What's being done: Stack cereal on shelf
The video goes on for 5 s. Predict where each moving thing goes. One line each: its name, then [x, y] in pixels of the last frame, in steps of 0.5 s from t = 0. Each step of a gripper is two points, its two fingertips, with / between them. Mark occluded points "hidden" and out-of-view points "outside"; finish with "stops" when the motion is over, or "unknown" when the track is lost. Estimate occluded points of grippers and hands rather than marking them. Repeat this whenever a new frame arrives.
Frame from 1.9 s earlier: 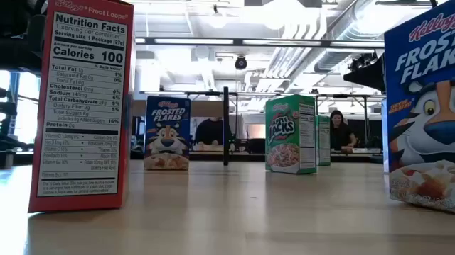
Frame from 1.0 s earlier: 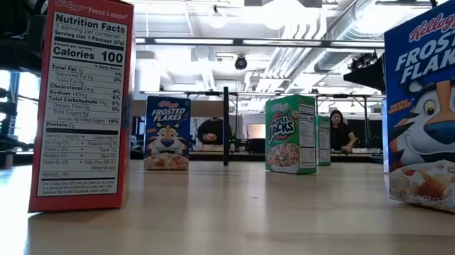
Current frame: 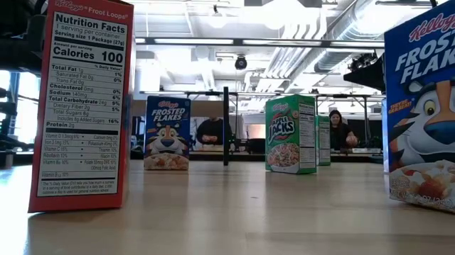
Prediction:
green Apple Jacks cereal box: [291, 134] [291, 134] [291, 134] [291, 134] [291, 134] [291, 134] [291, 134] [289, 134] [264, 107] [220, 28] [207, 25]
robot's right gripper: [344, 78]/[344, 78] [344, 78]/[344, 78] [345, 55]/[345, 55] [339, 49]/[339, 51] [312, 58]/[315, 80] [292, 70]/[308, 86] [277, 101]/[301, 110] [280, 117]/[304, 123] [279, 116]/[291, 121] [230, 14]/[235, 25] [215, 21]/[218, 26]

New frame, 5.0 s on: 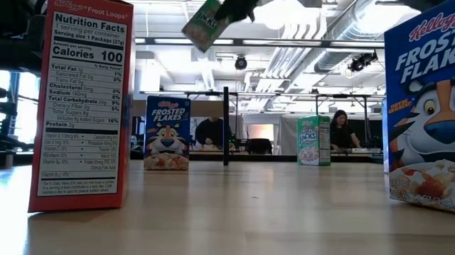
green Apple Jacks cereal box: [207, 25] [205, 70] [208, 74] [210, 77] [209, 81] [208, 83] [208, 83] [208, 83] [202, 83] [197, 84] [197, 84]
robot's right gripper: [215, 21]/[218, 26] [215, 65]/[217, 68] [222, 73]/[225, 75] [219, 71]/[222, 73] [213, 74]/[217, 76] [203, 74]/[210, 76] [211, 44]/[216, 46] [232, 78]/[232, 79] [216, 89]/[216, 89] [211, 87]/[211, 87] [196, 68]/[196, 68]

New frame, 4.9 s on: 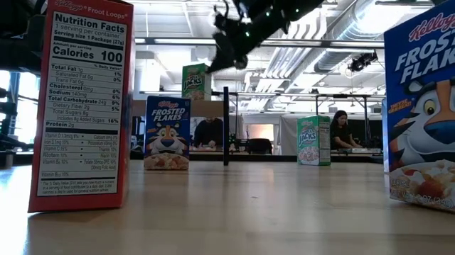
green Apple Jacks cereal box: [197, 84] [197, 84] [199, 84] [201, 86] [203, 88] [205, 90] stops
robot's left gripper: [118, 58]/[118, 57] [118, 58]/[118, 57] [118, 57]/[118, 57] [118, 57]/[118, 57] [118, 56]/[118, 56] [119, 45]/[119, 45] [122, 51]/[122, 51] [132, 29]/[132, 29] [166, 50]/[166, 50] [191, 80]/[191, 80] [196, 85]/[196, 85]
robot's right gripper: [203, 71]/[203, 71] [184, 78]/[184, 78] [193, 85]/[193, 85] [194, 90]/[194, 90] [202, 96]/[202, 96] [202, 96]/[202, 96] [186, 79]/[186, 79] [218, 52]/[218, 52] [231, 73]/[231, 73] [238, 77]/[238, 77] [237, 77]/[237, 77]

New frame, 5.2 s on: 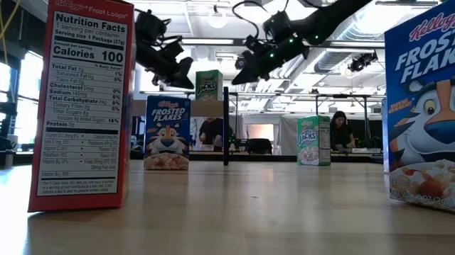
robot's left gripper: [192, 83]/[192, 83] [188, 87]/[188, 87] [189, 87]/[189, 87] [188, 88]/[188, 88] [187, 84]/[187, 84] [187, 85]/[187, 85] [188, 52]/[188, 52] [132, 50]/[129, 41] [110, 77]/[94, 66] [95, 96]/[74, 91] [82, 102]/[65, 100]
robot's right gripper: [231, 84]/[231, 84] [223, 91]/[223, 91] [223, 91]/[223, 91] [227, 90]/[227, 90] [215, 86]/[215, 86] [216, 87]/[216, 87] [230, 80]/[230, 80] [259, 55]/[259, 55] stops

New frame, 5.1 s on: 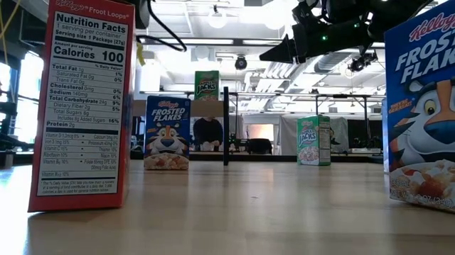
red Froot Loops cereal box: hidden hidden hidden [163, 80] [169, 84] [171, 84] stops
robot's left gripper: [82, 100]/[67, 97] [103, 70]/[95, 66] [144, 46]/[141, 44] [163, 64]/[161, 64] [166, 67]/[164, 68] [169, 66]/[167, 68] stops

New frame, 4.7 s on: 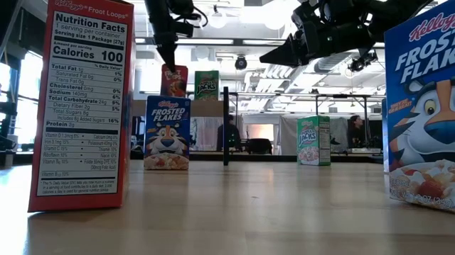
robot's left gripper: [171, 68]/[171, 68] [170, 68]/[170, 68] [166, 56]/[166, 59] [152, 55]/[153, 55] [152, 81]/[152, 81] [163, 90]/[163, 90] [149, 73]/[149, 73] [164, 90]/[164, 90] [168, 97]/[168, 97] [179, 91]/[179, 91] [182, 81]/[182, 81]

